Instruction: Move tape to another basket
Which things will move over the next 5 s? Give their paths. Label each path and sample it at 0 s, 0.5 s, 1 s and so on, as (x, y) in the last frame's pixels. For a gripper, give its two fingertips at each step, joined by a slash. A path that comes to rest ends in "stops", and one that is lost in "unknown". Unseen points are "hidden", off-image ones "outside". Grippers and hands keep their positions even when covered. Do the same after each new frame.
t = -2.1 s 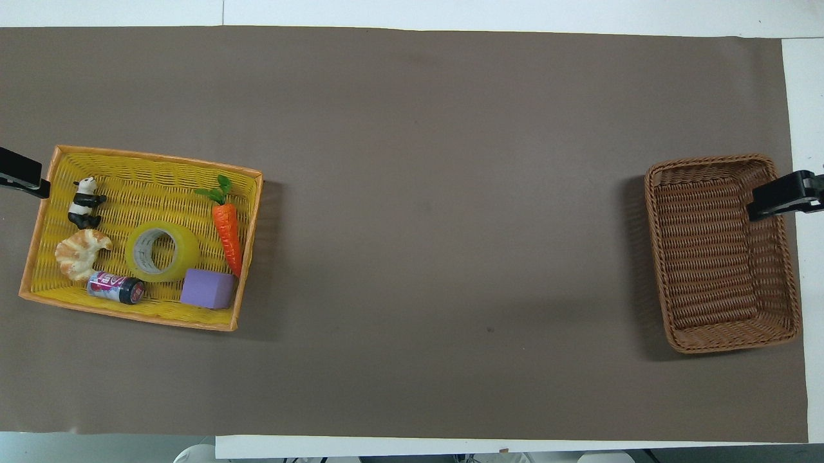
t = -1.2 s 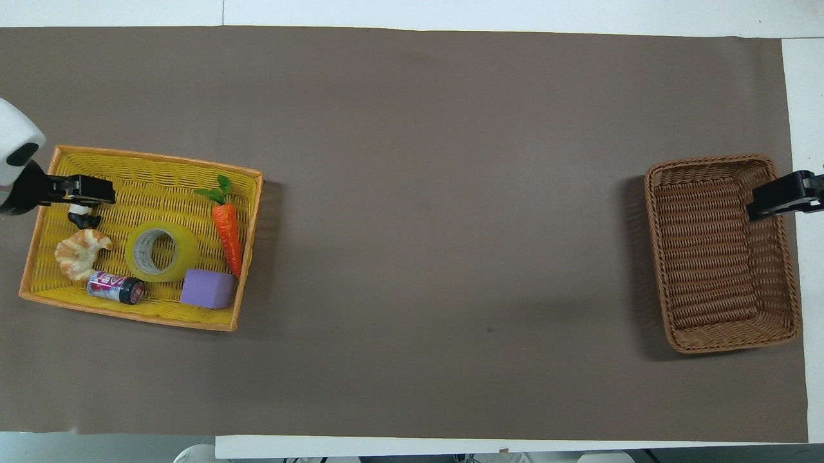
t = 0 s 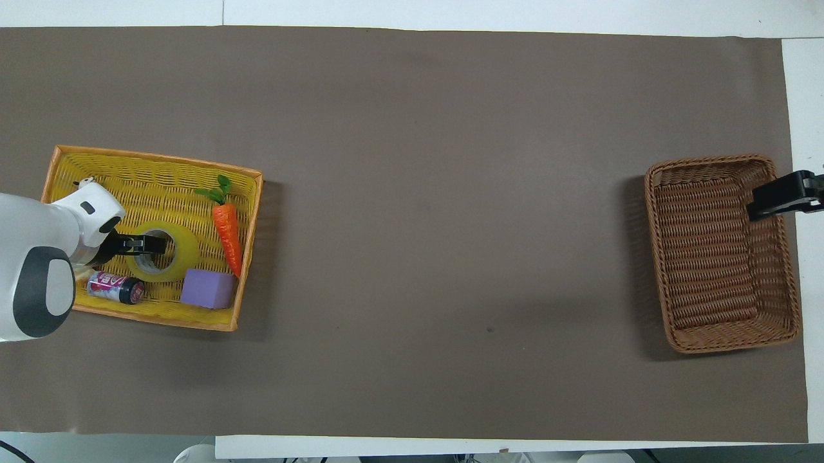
yellow tape roll: (162, 251) (162, 250) (151, 224) (244, 180) (333, 209) (341, 201) stops
robot's left gripper: (157, 246)/(111, 247) (156, 251)/(133, 250) (130, 222)/(119, 222) (234, 185)/(223, 186) (322, 214)/(310, 214) (324, 203)/(312, 204) stops
robot's right gripper: outside/(755, 212) outside/(755, 212) outside/(755, 212) outside/(755, 218) (785, 213)/(725, 217) (616, 189)/(595, 182) (464, 189)/(430, 176) (420, 199)/(384, 182) (396, 206)/(358, 188) (390, 208)/(355, 190) (384, 211)/(349, 194)

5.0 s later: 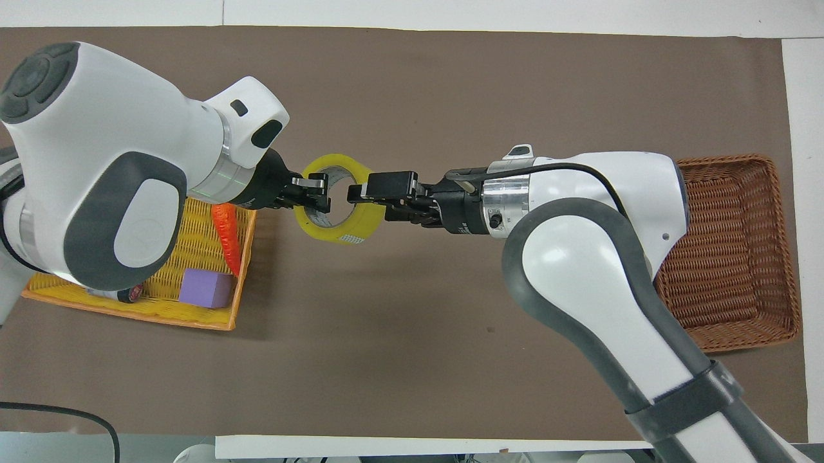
yellow tape roll: (340, 199) (339, 199) (337, 199) (340, 197) (354, 191) (377, 182) (527, 184) (703, 234) (723, 262) (719, 264) (739, 260)
robot's left gripper: (323, 203)/(311, 203) (323, 203)/(311, 203) (322, 203)/(310, 204) (324, 202)/(308, 203) (302, 180)/(246, 185) (163, 144)/(102, 148) (41, 150)/outside (24, 153)/outside (25, 154)/outside (28, 153)/outside (19, 179)/outside
robot's right gripper: (384, 211)/(349, 195) (374, 213)/(344, 200) (366, 211)/(343, 201) (368, 209)/(345, 200) (372, 206)/(350, 196) (384, 200)/(363, 190) (549, 183)/(538, 174) (744, 244)/(740, 243) (745, 261)/(740, 263) (743, 261)/(736, 264) (767, 254)/(751, 262)

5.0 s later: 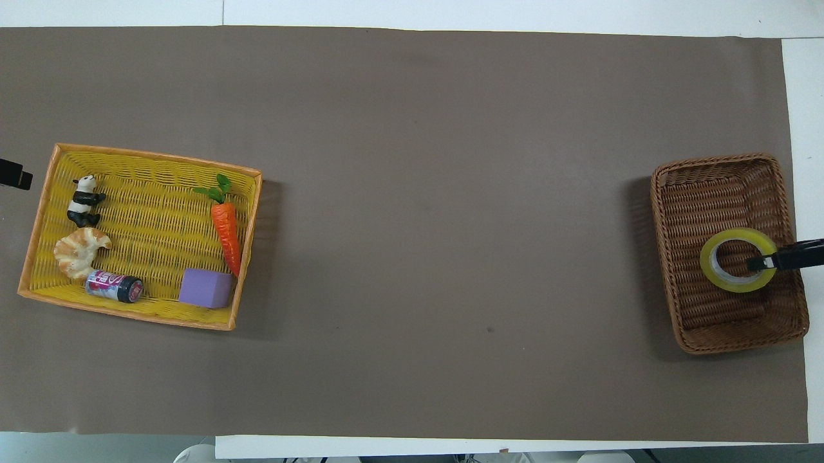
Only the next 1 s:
robot's left gripper: (19, 180)/outside (43, 179)/outside (54, 178)/outside
robot's right gripper: (768, 254)/(752, 261) (806, 220)/(775, 238) outside/(783, 219)

